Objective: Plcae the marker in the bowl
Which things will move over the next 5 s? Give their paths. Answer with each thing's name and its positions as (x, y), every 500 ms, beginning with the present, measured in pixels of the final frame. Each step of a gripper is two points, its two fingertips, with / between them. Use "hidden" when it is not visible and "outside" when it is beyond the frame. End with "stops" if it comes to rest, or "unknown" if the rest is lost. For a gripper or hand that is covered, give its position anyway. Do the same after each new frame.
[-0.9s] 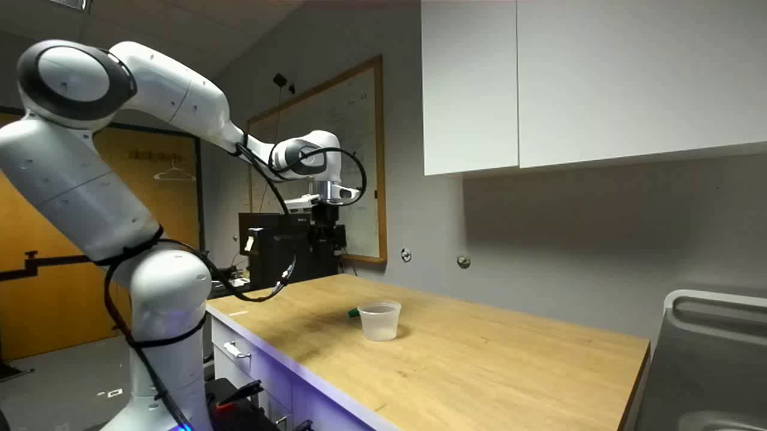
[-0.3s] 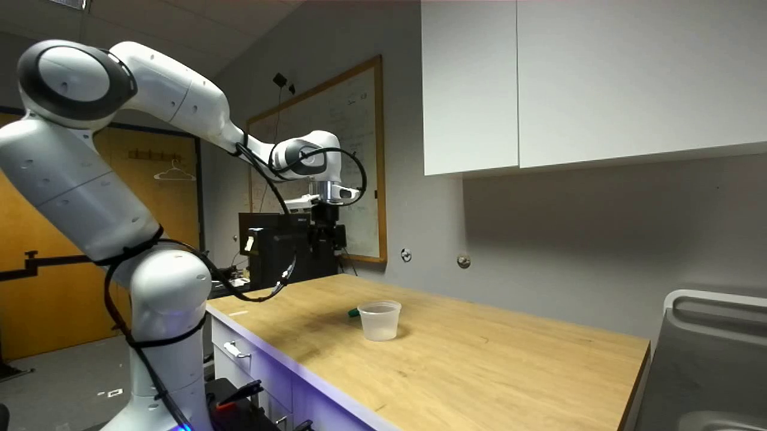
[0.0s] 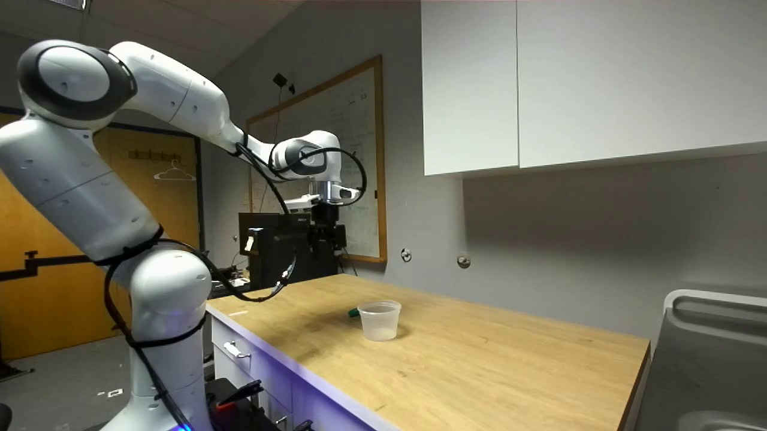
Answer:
green-capped marker: (366, 308) (366, 308) (366, 308) (366, 308) (366, 308) (365, 307) (364, 307) (365, 302) (375, 281) (385, 259) (386, 268)
gripper: (336, 263)/(317, 260) (340, 264)/(321, 261) (351, 266)/(331, 264) (358, 274)/(338, 272) (364, 289)/(344, 286) (365, 303)/(345, 300) (363, 310)/(350, 307) (361, 306)/(356, 305) (370, 282)/(366, 281) (382, 259)/(378, 258) (384, 270)/(381, 269)

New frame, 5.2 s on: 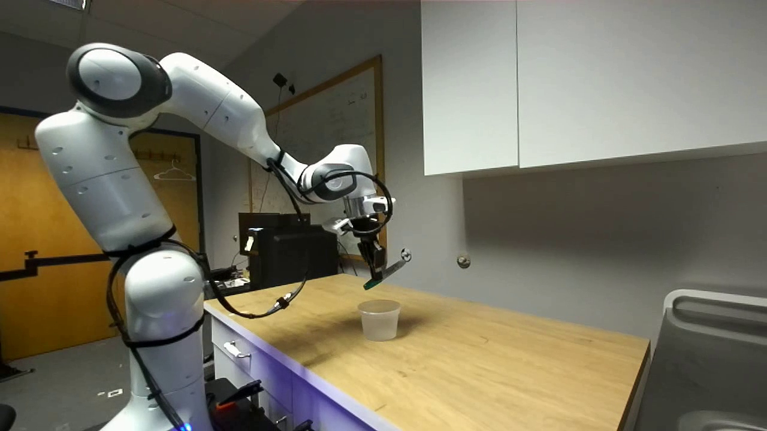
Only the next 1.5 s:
green-capped marker: (385, 274) (378, 292) (376, 300) (376, 300)
gripper: (380, 278)/(377, 277) (371, 296)/(369, 294) (367, 299)/(365, 297) (370, 293)/(364, 287)

